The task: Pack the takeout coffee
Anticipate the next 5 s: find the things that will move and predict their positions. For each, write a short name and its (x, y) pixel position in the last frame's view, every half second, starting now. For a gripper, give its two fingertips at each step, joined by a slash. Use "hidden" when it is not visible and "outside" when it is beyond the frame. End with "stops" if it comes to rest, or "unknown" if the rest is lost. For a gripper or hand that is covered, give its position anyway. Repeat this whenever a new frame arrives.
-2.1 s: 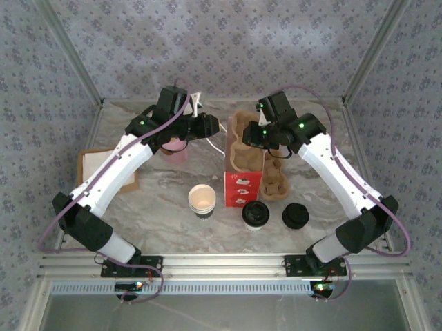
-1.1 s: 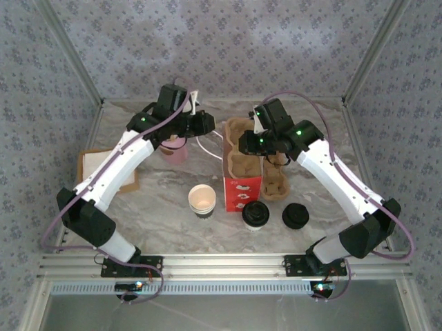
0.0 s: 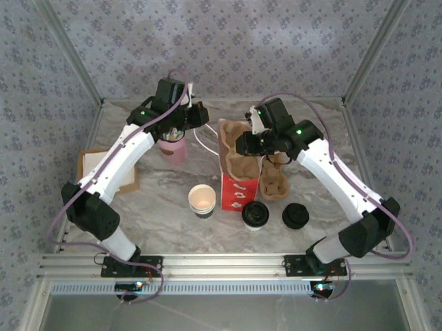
brown pulp cup carrier: (240, 150) (241, 150) (241, 150) (242, 151) (241, 155) (239, 160) (237, 166) (237, 169) (236, 172) stops
robot's right gripper: (237, 148)/(242, 149) (241, 144)/(246, 145) (240, 144)/(245, 144) (239, 151)/(244, 150) (239, 157)/(244, 156) (237, 164)/(241, 163) (235, 169)/(240, 168) (234, 171)/(241, 170) (233, 173)/(242, 171) (231, 171)/(244, 169) (228, 168)/(245, 166)

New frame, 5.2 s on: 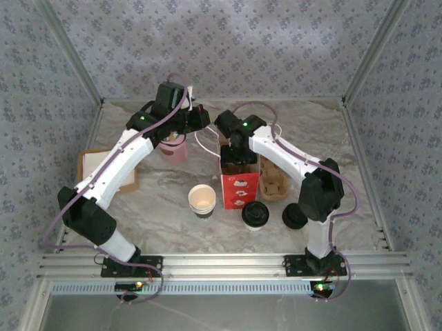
red paper bag: (239, 165) (238, 164) (236, 163) (235, 163) (235, 163) (235, 163) (235, 163) (235, 163) (235, 157) stops
robot's left gripper: (208, 119)/(209, 119) (203, 118)/(203, 118) (200, 119)/(201, 118) (190, 122)/(201, 118) (180, 128)/(204, 120) (182, 134)/(206, 128) (186, 138)/(206, 134) (191, 142)/(205, 139) (189, 143)/(203, 140) (194, 140)/(201, 139) (199, 135)/(199, 135)
robot's right gripper: (226, 165)/(245, 162) (221, 155)/(244, 152) (216, 144)/(241, 141) (216, 137)/(242, 133) (226, 143)/(249, 137) (252, 172)/(273, 166) (255, 184)/(277, 184) (252, 180)/(271, 181) (254, 174)/(273, 176) (264, 173)/(288, 177) (269, 179)/(291, 184)

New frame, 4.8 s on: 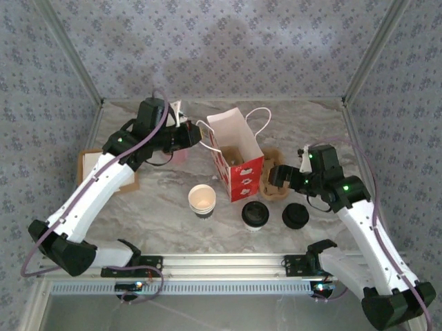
robot's left gripper: (200, 135)/(201, 134) (197, 135)/(197, 135) (200, 135)/(200, 135) (191, 137)/(206, 132) (186, 138)/(210, 131) (185, 139)/(210, 133) (185, 139)/(210, 133) (185, 139)/(210, 133) (185, 139)/(211, 133) (185, 140)/(211, 133) (180, 141)/(205, 134)
robot's right gripper: (272, 176)/(294, 182) (263, 186)/(281, 187) (256, 205)/(273, 199) (247, 212)/(268, 202) (244, 215)/(265, 203) (242, 219)/(263, 207) (243, 215)/(266, 204) (240, 219)/(262, 208) (240, 226)/(261, 216) (248, 223)/(272, 212) (243, 220)/(264, 205)

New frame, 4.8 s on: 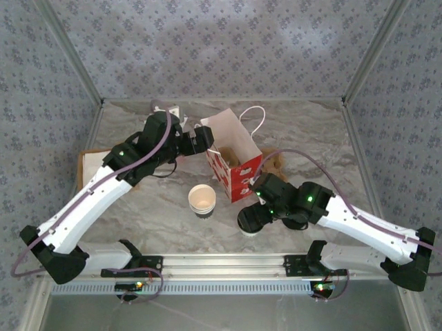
white coffee cup with black lid: (250, 221) (250, 221) (250, 221) (251, 221) (251, 221) (251, 221) (251, 221) (251, 222) (251, 222) (251, 218) (250, 201)
robot's left gripper: (183, 141)/(209, 134) (178, 140)/(203, 134) (178, 141)/(203, 135) (178, 141)/(203, 135) (178, 141)/(203, 135) (179, 141)/(204, 135) (179, 142)/(204, 135) (179, 142)/(204, 135) (179, 142)/(204, 135) (176, 141)/(201, 135) (169, 100)/(197, 95)
robot's right gripper: (245, 218)/(268, 206) (243, 224)/(262, 205) (244, 230)/(261, 210) (243, 227)/(259, 210) (243, 225)/(258, 208) (242, 225)/(257, 209) (242, 225)/(257, 209) (242, 226)/(256, 210) (243, 226)/(255, 212) (244, 221)/(256, 208) (253, 209)/(265, 195)

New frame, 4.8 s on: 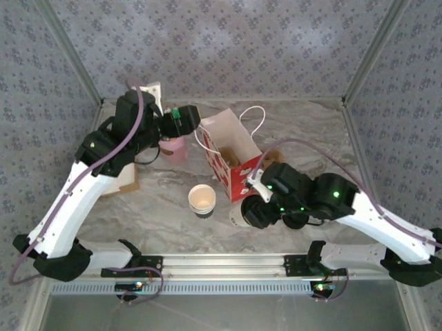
brown pulp cup carrier: (233, 168) (233, 168) (233, 168) (234, 169) (236, 173) stops
red paper bag: (233, 155) (233, 155) (233, 155) (233, 159) (236, 166) (238, 171) stops
white coffee cup with black lid: (249, 211) (251, 187) (256, 158) (256, 146) (253, 149) (251, 157) (250, 160) (246, 164) (246, 168) (247, 172) (247, 173)
robot's left gripper: (167, 118)/(194, 113) (191, 87)/(217, 82) (207, 102)/(228, 96) (213, 122)/(232, 115) (219, 132)/(238, 126) (218, 132)/(237, 126) (209, 127)/(228, 123) (195, 130)/(215, 125) (192, 131)/(210, 127) (192, 134)/(209, 130) (191, 134)/(209, 130)
robot's right gripper: (249, 215)/(261, 201) (256, 193)/(269, 180) (260, 160)/(278, 150) (257, 145)/(276, 137) (254, 147)/(273, 139) (251, 158)/(268, 148) (242, 159)/(258, 148) (237, 163)/(252, 151) (240, 167)/(255, 156) (237, 174)/(252, 163) (238, 175)/(253, 164)

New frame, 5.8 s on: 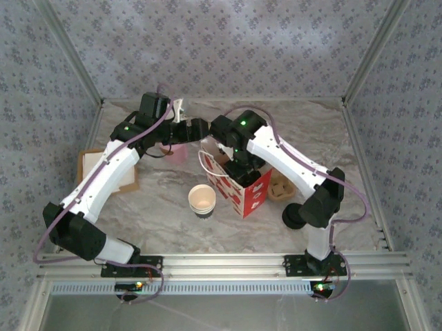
robot's left gripper: (191, 135)/(208, 130) (190, 135)/(208, 130) (177, 139)/(198, 134) (182, 155)/(203, 154) (189, 161)/(210, 161) stops

